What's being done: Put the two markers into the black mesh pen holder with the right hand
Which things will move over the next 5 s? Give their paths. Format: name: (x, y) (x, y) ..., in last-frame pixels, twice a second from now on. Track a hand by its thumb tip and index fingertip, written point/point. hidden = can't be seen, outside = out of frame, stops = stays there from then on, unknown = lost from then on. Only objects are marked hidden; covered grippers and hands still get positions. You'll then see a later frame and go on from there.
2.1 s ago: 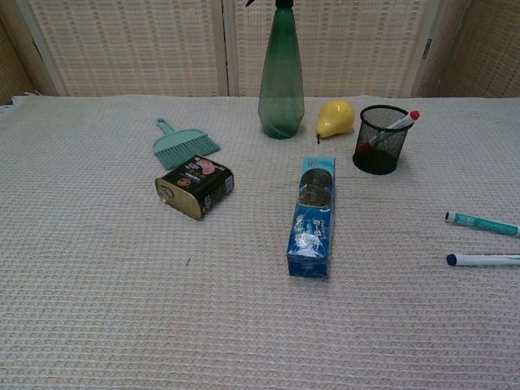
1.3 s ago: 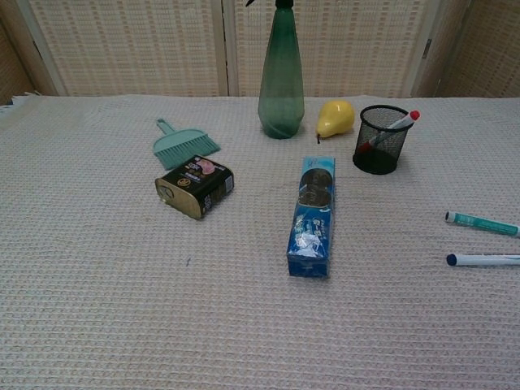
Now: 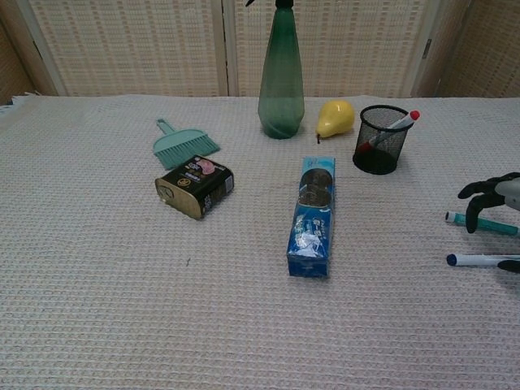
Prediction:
white marker with blue cap: (493, 260) (493, 260) (492, 257) (492, 258) (490, 248) (473, 204) (470, 50) (418, 38) (399, 97) (381, 119) (378, 124)
right robot hand: (499, 265)/(471, 232) (461, 272)/(440, 245) (461, 262)/(455, 246) (458, 263)/(458, 248) (456, 252)/(457, 236) (442, 196)/(446, 179) (464, 16)/(460, 2) (416, 3)/(420, 0) (393, 67)/(394, 53) (383, 73)/(381, 48) (432, 85)/(418, 53)

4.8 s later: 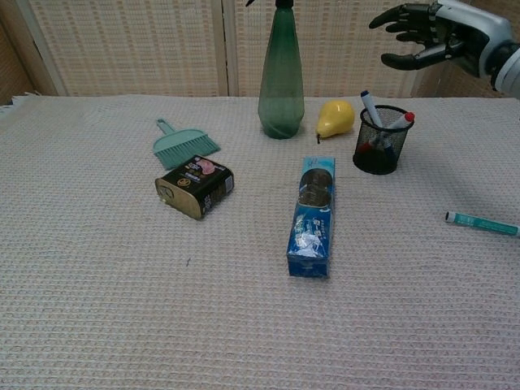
teal marker with black cap: (492, 226) (492, 226) (492, 226) (492, 226) (492, 226) (495, 226) (496, 226) (494, 224) (485, 213) (454, 159) (412, 66)
right robot hand: (383, 58)/(370, 26) (506, 124)/(488, 93) outside (503, 219)/(498, 193) (456, 225)/(456, 204) (448, 225)/(450, 209) (461, 228)/(461, 211) (469, 229)/(472, 211) (456, 211)/(460, 195) (430, 149)/(436, 133) (404, 49)/(408, 32)

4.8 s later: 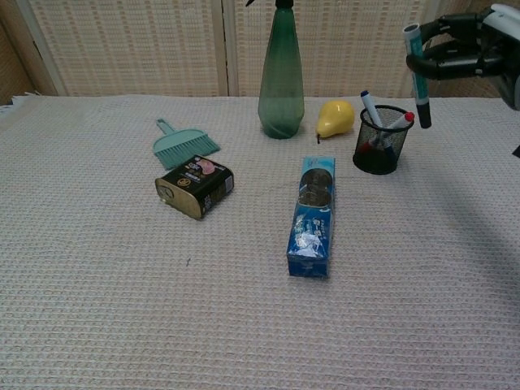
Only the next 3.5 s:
white marker with blue cap: (378, 124) (378, 124) (394, 121) (382, 124) stops
teal marker with black cap: (418, 76) (404, 53) (406, 88) (397, 108) (389, 120) stops
white marker with red cap: (387, 133) (387, 133) (399, 133) (387, 134) stops
right robot hand: (408, 60)/(414, 41) (397, 32)/(397, 18) (400, 68)/(403, 55) (392, 90)/(398, 77) (391, 87)/(392, 67) outside outside outside

